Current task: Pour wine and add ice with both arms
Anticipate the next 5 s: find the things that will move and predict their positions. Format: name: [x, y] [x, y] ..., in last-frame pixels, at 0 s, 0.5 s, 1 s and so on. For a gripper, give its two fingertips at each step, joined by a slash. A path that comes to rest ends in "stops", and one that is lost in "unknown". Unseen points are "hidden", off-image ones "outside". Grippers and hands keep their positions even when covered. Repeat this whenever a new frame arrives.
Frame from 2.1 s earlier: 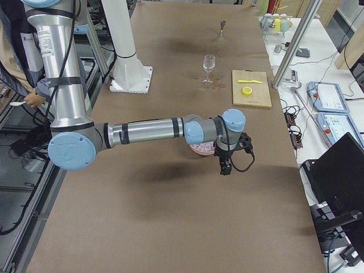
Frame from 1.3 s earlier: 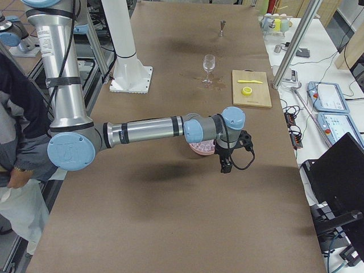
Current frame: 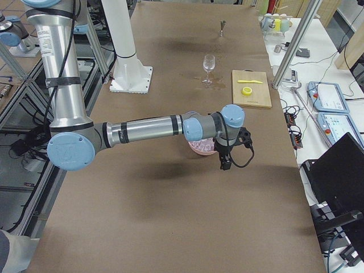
robot's left gripper: outside/[213, 4] [216, 2]/[213, 5] [217, 2]/[214, 5] [222, 2]/[219, 5] [221, 4]/[217, 8] [221, 9]/[218, 13] [223, 14]/[220, 19] [223, 17]/[220, 22] [221, 20]/[218, 25] [222, 20]/[221, 25] [223, 23]/[222, 28]

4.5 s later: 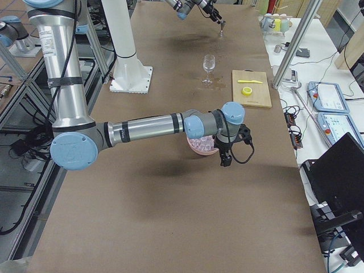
robot's left gripper: [222, 20]/[221, 25] [223, 23]/[222, 28] [224, 26]/[223, 32] [224, 28]/[223, 34] [223, 29]/[222, 35] [223, 30]/[223, 35] [224, 30]/[224, 34] [225, 28]/[225, 33] [226, 30]/[226, 32] [227, 29]/[227, 31] [230, 27]/[230, 28]
robot's right gripper: [216, 148]/[222, 165] [216, 148]/[222, 164] [216, 148]/[222, 164] [216, 147]/[223, 163] [216, 146]/[223, 162] [216, 145]/[223, 161] [216, 142]/[223, 158] stops

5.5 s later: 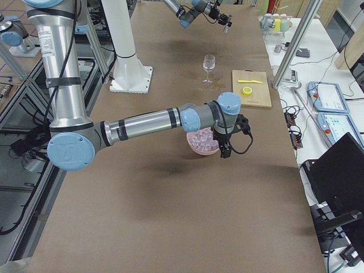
steel jigger: [228, 24] [227, 30] [222, 37] [216, 44] [215, 46] [215, 45] stops
robot's left gripper: [232, 26]/[231, 28] [228, 36]/[227, 38] [220, 46]/[219, 48] [220, 48]/[218, 52] [221, 47]/[219, 51] [222, 47]/[219, 51] [222, 46]/[219, 49] stops

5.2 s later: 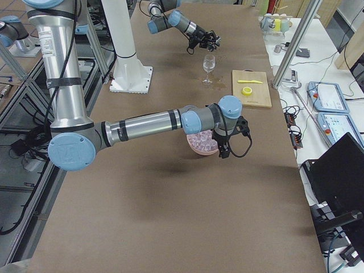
steel jigger: [214, 43] [217, 37] [220, 31] [226, 23] [231, 16] [231, 21] [231, 26] [229, 28] [228, 28] stops
robot's left gripper: [219, 46]/[217, 48] [220, 43]/[217, 45] [225, 32]/[223, 36] [230, 23]/[229, 27] [235, 18]/[235, 21] [236, 25]/[236, 27] [234, 27]/[234, 29] [232, 29]/[233, 31] [230, 29]/[231, 31] [228, 27]/[229, 32] [220, 25]/[220, 30]
robot's right gripper: [214, 140]/[221, 156] [214, 140]/[221, 156] [214, 140]/[221, 157] [214, 141]/[221, 157] [214, 140]/[221, 156] [214, 139]/[222, 155] [214, 137]/[222, 153] [214, 136]/[221, 152] [214, 136]/[221, 151] [214, 135]/[221, 151] [216, 133]/[224, 148]

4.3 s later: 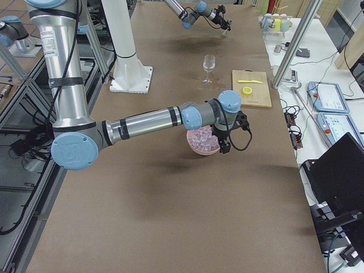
clear ice cube: [208, 140] [208, 140] [208, 140] [208, 140] [208, 140] [208, 140] [208, 140] [208, 133] [208, 106] [208, 79] [208, 58]
robot's left gripper: [229, 28]/[230, 32] [223, 25]/[223, 30] [213, 22]/[212, 26] [209, 16]/[209, 19] [207, 18]/[207, 20] [204, 19]/[203, 21] [206, 13]/[204, 17] [207, 10]/[205, 14] stops
robot's right gripper: [214, 136]/[221, 151] [215, 134]/[223, 150] [217, 124]/[225, 139] [210, 118]/[215, 132] [204, 128]/[209, 141] [204, 131]/[209, 143] [203, 133]/[208, 145] [203, 136]/[205, 140] [210, 114]/[211, 117] [212, 78]/[212, 82] [209, 53]/[208, 56]

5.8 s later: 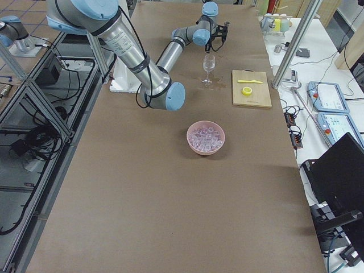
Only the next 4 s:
robot's right gripper: [209, 50]/[208, 54] [212, 52]/[211, 55] [214, 51]/[212, 61] [218, 74]/[218, 87] [220, 110]/[223, 125] [219, 146]/[225, 162] [219, 153]/[226, 169] [220, 155]/[227, 171] [218, 156]/[224, 173]

